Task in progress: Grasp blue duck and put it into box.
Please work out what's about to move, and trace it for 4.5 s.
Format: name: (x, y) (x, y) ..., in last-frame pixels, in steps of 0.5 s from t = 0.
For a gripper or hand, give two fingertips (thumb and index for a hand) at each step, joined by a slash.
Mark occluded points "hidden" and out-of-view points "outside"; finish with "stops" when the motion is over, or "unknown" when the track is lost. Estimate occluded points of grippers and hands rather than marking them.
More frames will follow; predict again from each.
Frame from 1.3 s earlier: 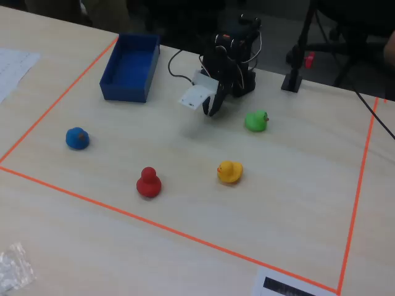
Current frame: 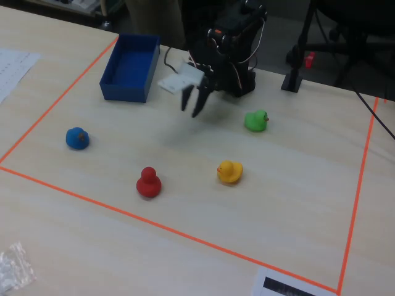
blue rubber duck: (78, 139) (78, 139) (78, 139) (72, 119) (82, 68) (123, 31) (138, 45) (133, 67) stops
black robot gripper: (183, 110)/(193, 117) (103, 105)/(116, 121) (60, 114)/(73, 135) (61, 113)/(68, 129) (73, 64)/(71, 73) (115, 27)/(112, 33) (128, 37)/(125, 45) (122, 44)/(116, 58) (160, 74)/(158, 83) (198, 104)/(200, 108)
human hand on the left: outside outside (159, 17)/(152, 25) (153, 8)/(146, 13) (144, 10)/(137, 15) (120, 16)/(110, 22) (104, 16)/(97, 23) (112, 14)/(106, 22) (118, 10)/(113, 17) (125, 5)/(120, 13)
human hand on the right: outside outside outside (265, 23)/(268, 33) (272, 27)/(272, 39) outside (190, 8)/(197, 13) (190, 9)/(197, 15) (192, 13)/(199, 19) (195, 16)/(202, 24)

